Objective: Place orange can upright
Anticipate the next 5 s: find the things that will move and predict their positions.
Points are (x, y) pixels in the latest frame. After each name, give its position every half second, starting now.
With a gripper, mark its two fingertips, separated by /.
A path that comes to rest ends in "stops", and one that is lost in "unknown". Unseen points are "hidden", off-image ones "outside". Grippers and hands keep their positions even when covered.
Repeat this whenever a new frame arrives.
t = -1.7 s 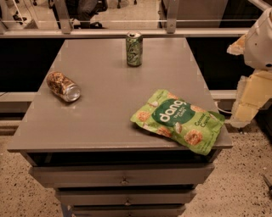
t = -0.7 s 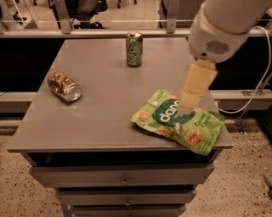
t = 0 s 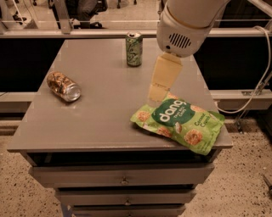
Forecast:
robot gripper: (154, 104)/(174, 45) (131, 97)/(153, 40) (93, 89)/(118, 37) (50, 85)/(79, 39) (34, 86)/(65, 43) (32, 88)/(65, 46) (30, 92)/(66, 52) (27, 97)/(69, 59) (26, 100)/(71, 65) (30, 101)/(72, 71) (41, 94)/(70, 72)

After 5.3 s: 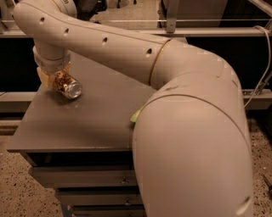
orange can: (65, 84) (65, 81) (63, 80) (65, 71) (67, 62) (70, 61) (83, 59) (100, 59) (116, 60) (119, 61) (128, 66)
robot gripper: (48, 87)/(68, 71) (46, 81)/(65, 67) (41, 76)/(57, 64) (43, 65)/(58, 53) (45, 53)/(59, 43) (48, 52)/(62, 41) (62, 51)/(74, 39) (81, 52)/(91, 39) (99, 53)/(108, 39) (102, 55)/(110, 41) (112, 60)/(120, 46)

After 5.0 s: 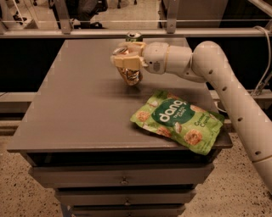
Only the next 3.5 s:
orange can: (128, 66) (140, 67) (148, 67) (152, 67) (153, 68) (155, 69) stops
robot gripper: (112, 60)/(120, 46) (126, 61)/(133, 47) (135, 61)/(141, 47) (141, 62)/(147, 47) (144, 66)/(150, 49) (151, 73)/(157, 49) (168, 86)/(170, 43) (184, 74)/(183, 29)

